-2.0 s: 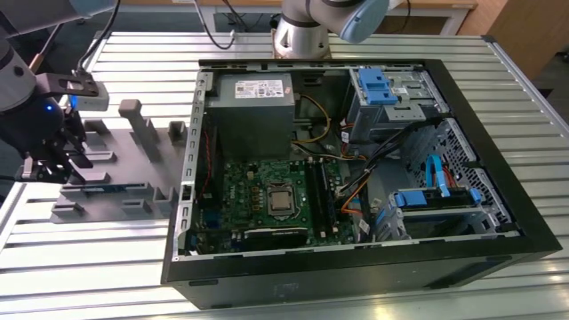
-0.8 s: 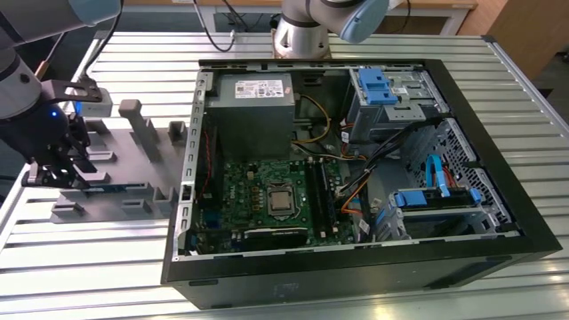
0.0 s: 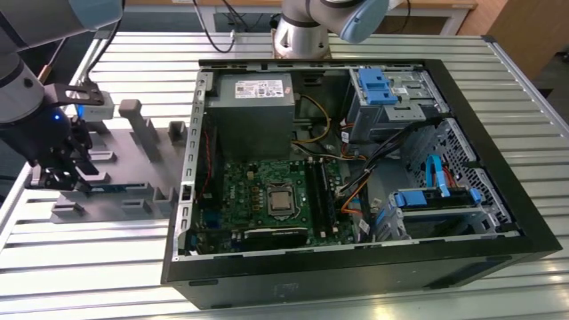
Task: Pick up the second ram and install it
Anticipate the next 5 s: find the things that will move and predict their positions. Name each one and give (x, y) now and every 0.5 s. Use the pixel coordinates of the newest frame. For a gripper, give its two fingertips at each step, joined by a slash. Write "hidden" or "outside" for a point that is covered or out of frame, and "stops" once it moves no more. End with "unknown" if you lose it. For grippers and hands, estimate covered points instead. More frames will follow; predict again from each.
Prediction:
gripper: (94, 175)/(88, 190) (95, 177)/(89, 191) (97, 178)/(91, 193) (98, 179)/(92, 193) (99, 179)/(94, 194) (100, 179)/(94, 194) (101, 180)/(96, 195) stops

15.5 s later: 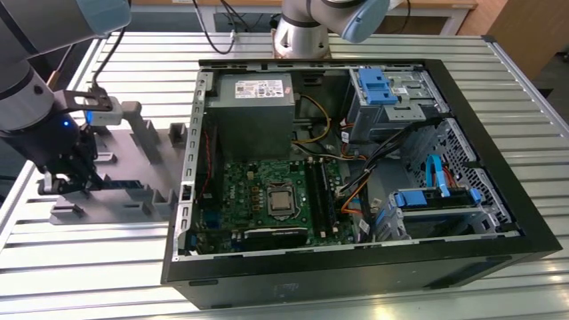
RAM stick: (98, 185) (98, 185) (97, 184) (97, 184) (97, 184) (96, 183) (95, 182) (94, 180) (92, 178) (91, 176) (89, 173)
gripper: (99, 187)/(98, 189) (99, 186)/(98, 188) (98, 186)/(97, 188) (98, 185)/(97, 187) (97, 185)/(97, 187) (97, 184)/(96, 186) (96, 183)/(95, 186) (95, 182)/(94, 184) (93, 180)/(92, 182) (91, 178)/(90, 180) (89, 176)/(88, 178)

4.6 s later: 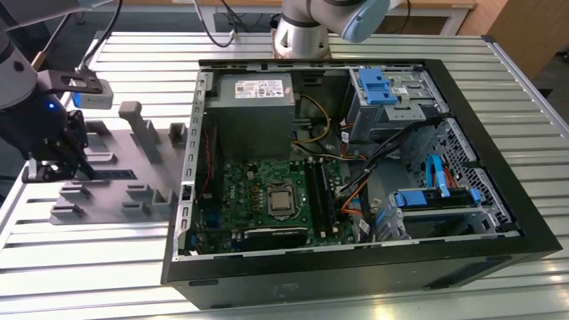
RAM stick: (91, 176) (89, 173) (87, 170) (85, 168) (83, 166) (82, 164) (81, 163) (80, 162) (79, 161) stops
gripper: (90, 178)/(89, 180) (88, 175)/(87, 178) (86, 173)/(85, 175) (84, 170)/(83, 173) (82, 168)/(81, 171) (81, 167)/(80, 169) (80, 166)/(79, 168) (78, 165)/(77, 167) (77, 164)/(76, 166) stops

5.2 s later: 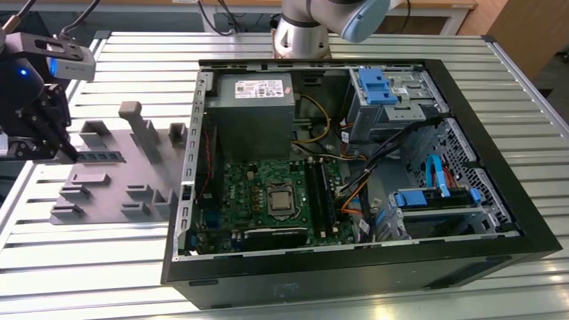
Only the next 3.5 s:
RAM stick: (76, 157) (74, 155) (72, 152) (69, 149) (67, 147) (64, 144) (61, 141) (58, 139)
gripper: (74, 161)/(73, 163) (72, 158)/(71, 161) (70, 156)/(69, 158) (68, 153)/(66, 156) (65, 150)/(63, 153) (63, 148)/(61, 150) (60, 146)/(59, 148) (58, 143)/(56, 145)

